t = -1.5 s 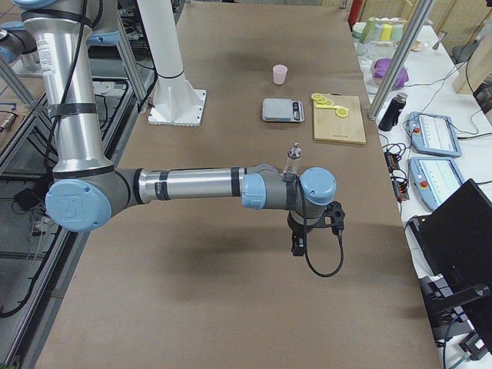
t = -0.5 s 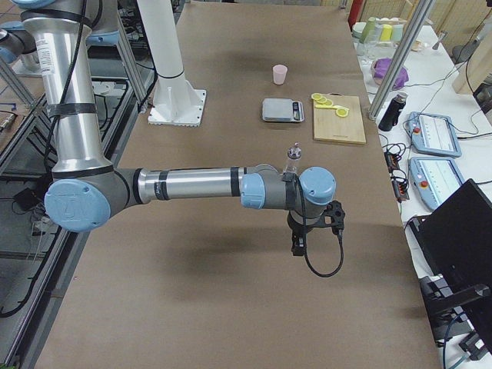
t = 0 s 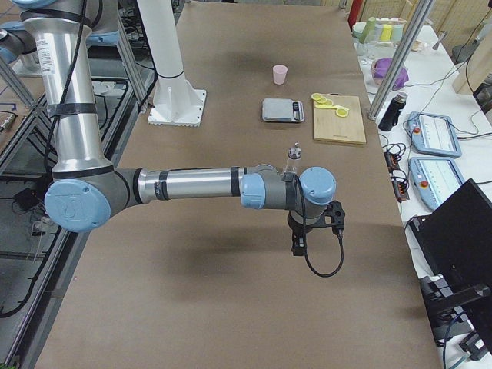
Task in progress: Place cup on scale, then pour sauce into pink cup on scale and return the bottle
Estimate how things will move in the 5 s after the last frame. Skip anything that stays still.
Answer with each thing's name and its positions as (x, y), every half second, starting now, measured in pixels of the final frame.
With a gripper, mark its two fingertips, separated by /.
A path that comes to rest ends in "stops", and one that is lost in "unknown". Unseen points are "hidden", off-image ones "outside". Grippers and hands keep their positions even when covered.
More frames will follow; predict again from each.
pink cup: (280, 75) (280, 75) (280, 75) (280, 75) (280, 75) (280, 75) (281, 74) (286, 72) (289, 72) (281, 86) (281, 91)
robot's left gripper: outside (297, 4)/(296, 12) (289, 34)/(291, 41) (281, 56)/(284, 64) (281, 62)/(283, 70) (278, 66)/(280, 74) (278, 71)/(279, 74) (285, 67)/(286, 67) (286, 70)/(286, 70) (279, 85)/(279, 85) (278, 93)/(278, 94)
robot's right gripper: (294, 223)/(295, 250) (295, 221)/(297, 248) (296, 219)/(298, 246) (296, 219)/(298, 246) (296, 218)/(299, 245) (296, 219)/(299, 245) (297, 218)/(299, 245) (299, 208)/(302, 235) (308, 182)/(314, 207) (315, 140)/(322, 163) (309, 119)/(316, 140)

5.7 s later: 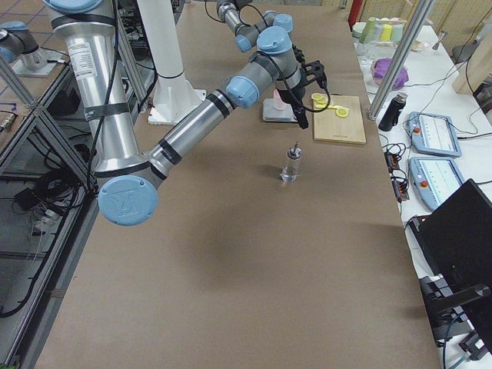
robot's left gripper: (278, 91)/(282, 95) (280, 72)/(287, 80) (284, 63)/(289, 71) stops
robot's right gripper: (298, 108)/(305, 128) (283, 118)/(289, 136) (274, 141)/(281, 158) (277, 155)/(283, 172) (284, 160)/(287, 177) (283, 159)/(286, 175) (281, 159)/(284, 175) (282, 161)/(285, 177) (286, 163)/(288, 179) (290, 163)/(293, 178) (292, 163)/(294, 177)

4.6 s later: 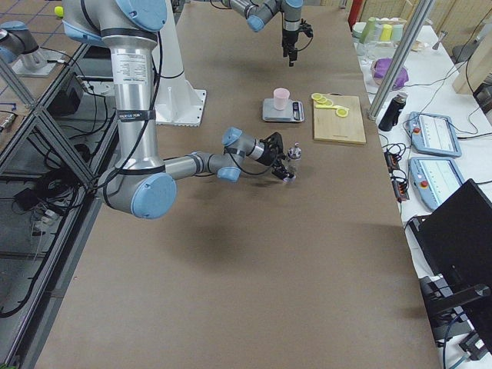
clear glass sauce bottle: (291, 164) (292, 163) (298, 150) (299, 137) (295, 126) (291, 116) (292, 109) (292, 103) (293, 98) (293, 99) (296, 105)
robot's left gripper: (285, 61)/(291, 69) (285, 60)/(291, 69) (287, 58)/(293, 67) (295, 45)/(299, 53) (298, 34)/(300, 43) stops
robot's right gripper: (291, 162)/(293, 177) (293, 164)/(296, 175) (298, 155)/(301, 164) (302, 136)/(307, 139) (293, 124)/(298, 120) (294, 121)/(298, 113) (298, 113)/(301, 101) (300, 108)/(302, 94) (300, 105)/(300, 91) (299, 105)/(299, 91) (298, 111)/(299, 99)

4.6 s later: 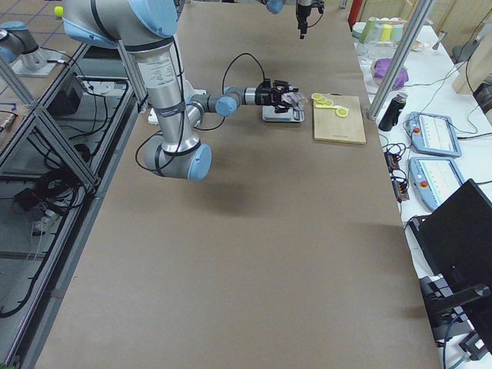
clear glass sauce bottle: (293, 100) (297, 108) (302, 115) (306, 123) (304, 147) (303, 170) (300, 184) (297, 188) (292, 188) (288, 187) (287, 186)
robot's right gripper: (299, 106)/(299, 93) (298, 111)/(299, 101) (299, 115)/(303, 110) (307, 130)/(312, 132) (311, 150)/(316, 158) (305, 175)/(308, 187) (300, 185)/(302, 198) (297, 189)/(298, 202) (294, 187)/(296, 200) (291, 184)/(293, 196) (287, 179)/(290, 196)

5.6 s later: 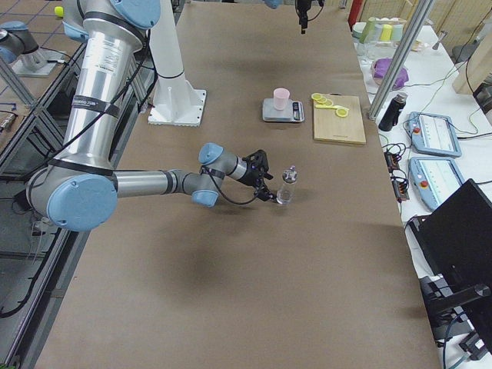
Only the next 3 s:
robot's left gripper: (300, 28)/(302, 37) (300, 28)/(302, 37) (301, 25)/(302, 34) (305, 11)/(306, 20) outside/(305, 1) outside/(294, 1) outside/(286, 1)
robot's right gripper: (272, 180)/(276, 198) (268, 168)/(272, 186) (287, 161)/(292, 182) (298, 173)/(302, 195) (291, 204)/(295, 229) (284, 213)/(287, 239) (283, 214)/(286, 240)

